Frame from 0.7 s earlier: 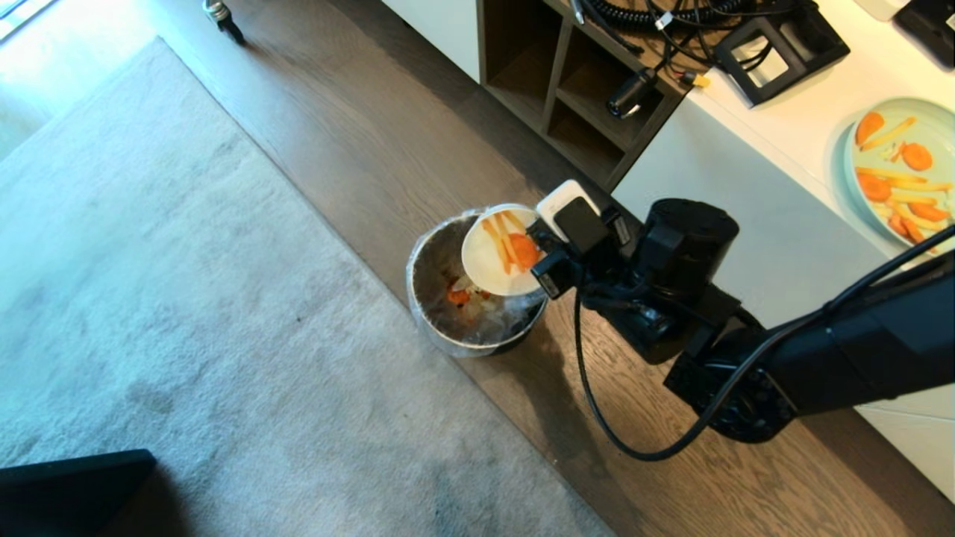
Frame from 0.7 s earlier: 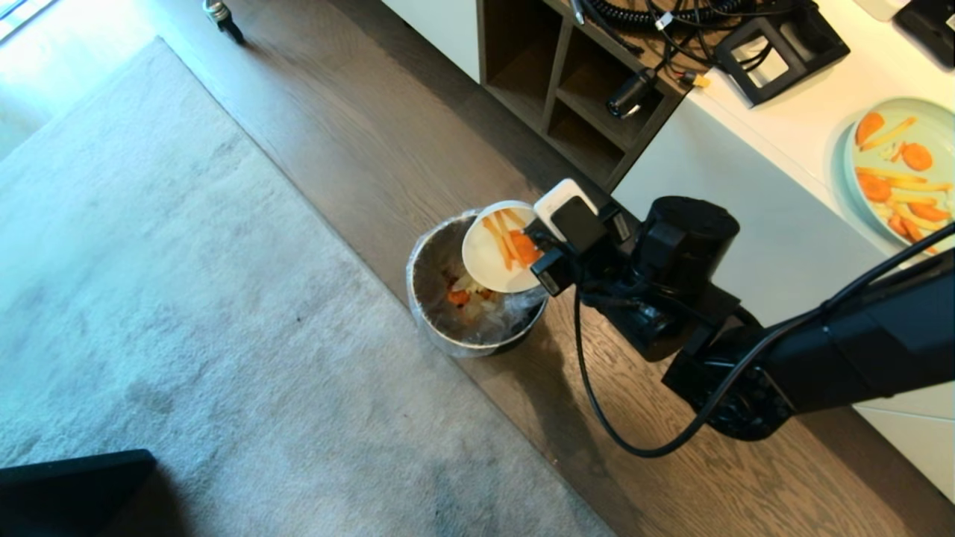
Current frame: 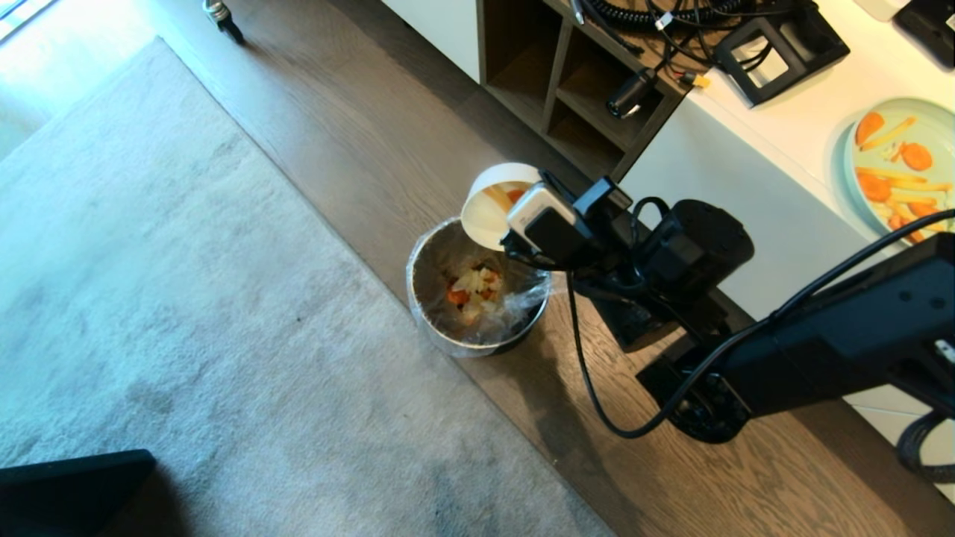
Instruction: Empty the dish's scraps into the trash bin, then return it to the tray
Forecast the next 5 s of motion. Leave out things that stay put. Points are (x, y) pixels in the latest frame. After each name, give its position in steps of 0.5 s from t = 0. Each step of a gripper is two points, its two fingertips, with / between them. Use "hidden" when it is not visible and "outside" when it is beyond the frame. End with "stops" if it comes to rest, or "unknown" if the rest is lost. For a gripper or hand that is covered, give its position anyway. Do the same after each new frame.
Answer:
small white dish: (506, 207) (467, 235) (463, 236) (478, 232) (485, 229) (480, 209) (472, 183) (463, 161) (451, 185) (451, 154) (447, 107)
carrot and potato scraps: (513, 203) (480, 232) (476, 233) (486, 234) (491, 233) (486, 214) (477, 189) (468, 168) (459, 197) (457, 170) (458, 153)
robot's right gripper: (536, 174)/(538, 173) (491, 201)/(493, 199) (485, 201)/(487, 199) (500, 196)/(501, 194) (502, 195)/(503, 193) (511, 168)/(512, 165) (505, 126)/(507, 124) (488, 117)/(489, 114) (473, 148)/(474, 145) (481, 100)/(483, 97) (483, 49)/(485, 45)

